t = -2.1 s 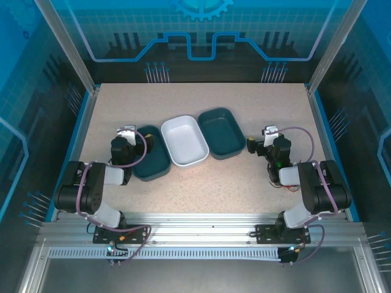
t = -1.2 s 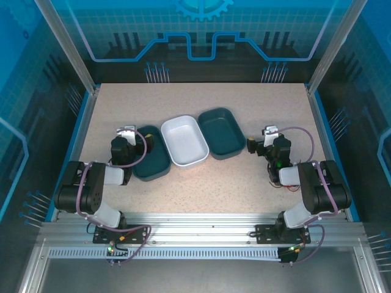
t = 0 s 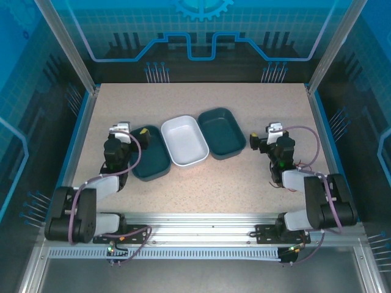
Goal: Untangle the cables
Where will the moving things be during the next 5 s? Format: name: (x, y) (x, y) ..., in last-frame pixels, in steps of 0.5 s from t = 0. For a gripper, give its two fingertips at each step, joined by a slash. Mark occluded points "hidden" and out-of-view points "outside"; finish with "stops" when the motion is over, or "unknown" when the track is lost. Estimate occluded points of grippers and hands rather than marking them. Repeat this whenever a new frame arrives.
red cable: (285, 178) (285, 178) (285, 178) (284, 177) (284, 177) (278, 171) (268, 163) (258, 154) (266, 150) (273, 144) (283, 131)
red cable: (286, 179) (286, 179) (286, 179) (286, 178) (286, 178) (279, 174) (267, 167) (255, 161) (261, 163) (265, 164) (267, 161)
red, black and white cable bundle: (287, 178) (287, 178) (287, 178) (287, 177) (286, 177) (279, 173) (267, 167) (255, 161) (260, 165) (267, 166) (269, 162)
robot's left gripper: (123, 129)/(144, 130) (116, 128)/(137, 124) (133, 139)/(152, 135) (135, 140)/(154, 136) (147, 139)/(166, 137) (163, 136)/(182, 139) (167, 135)/(186, 140) (171, 135)/(189, 141) (181, 134)/(198, 142) (186, 134)/(203, 142) (187, 133)/(203, 142)
robot's right gripper: (255, 133)/(276, 131) (277, 130)/(300, 138) (286, 167)/(300, 178) (282, 170)/(287, 173) (273, 166)/(273, 166) (259, 153)/(259, 153) (259, 131)/(259, 131) (276, 115)/(276, 115) (290, 101)/(290, 101) (302, 84)/(302, 84) (320, 67)/(320, 67)

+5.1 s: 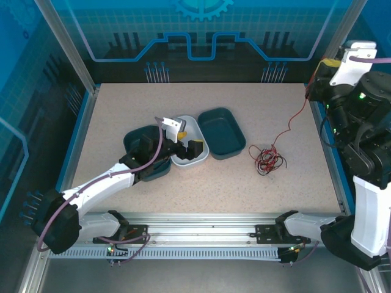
red cable: (286, 128) (270, 119) (255, 109) (243, 104) (246, 117) (232, 130) (231, 130) (230, 131) (228, 132) (226, 132) (224, 132)
robot's left gripper: (187, 133)/(203, 142) (186, 132)/(202, 141) (177, 129)/(196, 136) (167, 131)/(187, 136) (165, 135)/(185, 139) (166, 135)/(186, 139) (166, 136)/(186, 139) (165, 137)/(185, 140) (165, 137)/(185, 139) (165, 137)/(185, 140) (164, 140)/(184, 143)
robot's right gripper: (326, 62)/(326, 62) (339, 44)/(339, 44) (304, 51)/(304, 51) (261, 54)/(261, 54) (245, 69)/(245, 69) (230, 88)/(230, 88) (215, 102)/(215, 102) (199, 102)/(199, 102) (213, 120)/(213, 120) (221, 132)/(221, 132) (219, 137)/(227, 135)

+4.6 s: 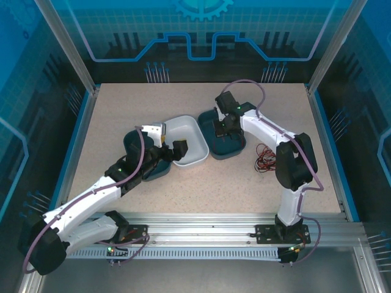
red cable: (268, 159) (268, 159) (268, 159) (268, 159) (268, 159) (271, 156) (274, 154) (277, 151) (283, 142) (296, 135) (307, 129)
robot's left gripper: (165, 138)/(185, 141) (164, 140)/(184, 143) (164, 140)/(184, 142) (167, 137)/(187, 139) (168, 138)/(187, 140) (168, 139)/(187, 141) (172, 142)/(191, 145) (175, 143)/(193, 146) stops
robot's right gripper: (220, 133)/(220, 133) (219, 135)/(228, 134) (237, 130)/(249, 130) (267, 151)/(279, 155) (260, 149)/(269, 153) (266, 150)/(266, 150) (280, 142)/(280, 142) (287, 130)/(287, 130) (299, 110)/(299, 110) (309, 102)/(309, 102) (312, 95)/(312, 95)

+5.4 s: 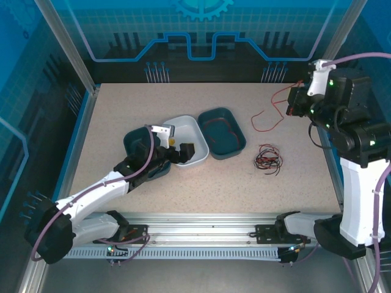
red cable: (276, 109) (259, 107) (241, 104) (226, 100) (221, 115) (223, 129) (225, 133) (225, 136) (225, 138) stops
robot's left gripper: (175, 141)/(193, 145) (173, 139)/(191, 143) (168, 140)/(186, 144) (165, 142)/(183, 145) stops
robot's right gripper: (292, 91)/(292, 91) (258, 78)/(258, 78) (240, 68)/(240, 68) (226, 71)/(226, 71) (224, 85)/(224, 85) (229, 106)/(229, 106) (225, 116)/(225, 116) (222, 125)/(222, 125) (221, 129)/(223, 129) (225, 125)/(234, 123) (238, 130)/(256, 129)

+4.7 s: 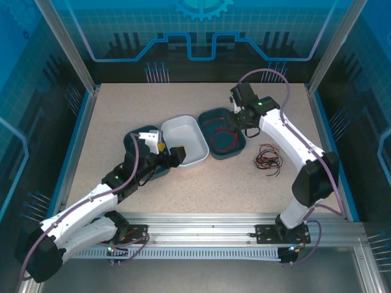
robot's right gripper: (230, 125)/(240, 123) (245, 131)/(269, 131) (264, 141)/(288, 148) (274, 152)/(290, 160) (281, 148)/(288, 151) (275, 148)/(282, 151) (273, 147)/(279, 150) (270, 145)/(277, 147) (272, 150)/(279, 153) (276, 150)/(277, 150) (275, 148)/(280, 150)

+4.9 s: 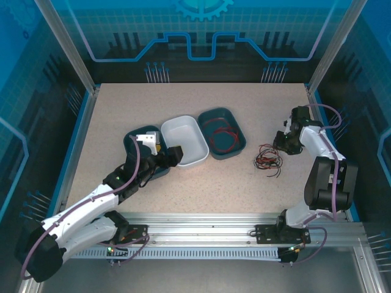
robot's right gripper: (275, 148)/(280, 149) (274, 154)/(277, 155) (271, 135)/(271, 135) (273, 143)/(273, 143) (271, 160)/(276, 162) (267, 149)/(277, 152) (252, 147)/(260, 151) (249, 148)/(257, 153) (252, 146)/(259, 150) (251, 151)/(259, 157) (253, 149)/(259, 154)

